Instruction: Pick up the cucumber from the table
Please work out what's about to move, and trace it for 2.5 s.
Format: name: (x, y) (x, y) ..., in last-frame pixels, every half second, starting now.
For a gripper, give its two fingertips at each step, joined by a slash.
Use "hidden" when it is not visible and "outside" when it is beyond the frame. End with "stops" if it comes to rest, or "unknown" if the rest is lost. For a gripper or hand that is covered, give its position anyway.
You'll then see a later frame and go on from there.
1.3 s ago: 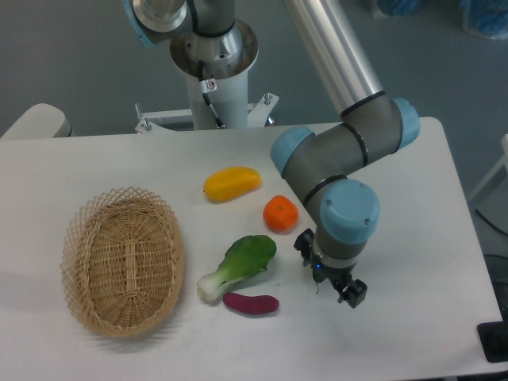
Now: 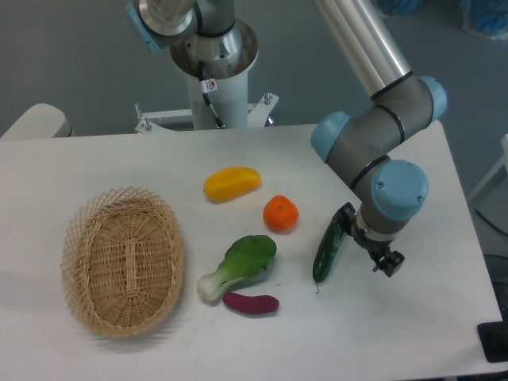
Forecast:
dark green cucumber: (327, 251) (327, 251) (327, 251) (333, 256) (340, 267) (342, 277)
gripper: (376, 267)/(345, 235) (362, 258)/(331, 229) (348, 258)/(317, 238) (340, 255)/(331, 250) (351, 263)/(343, 258) (347, 289)/(340, 284)

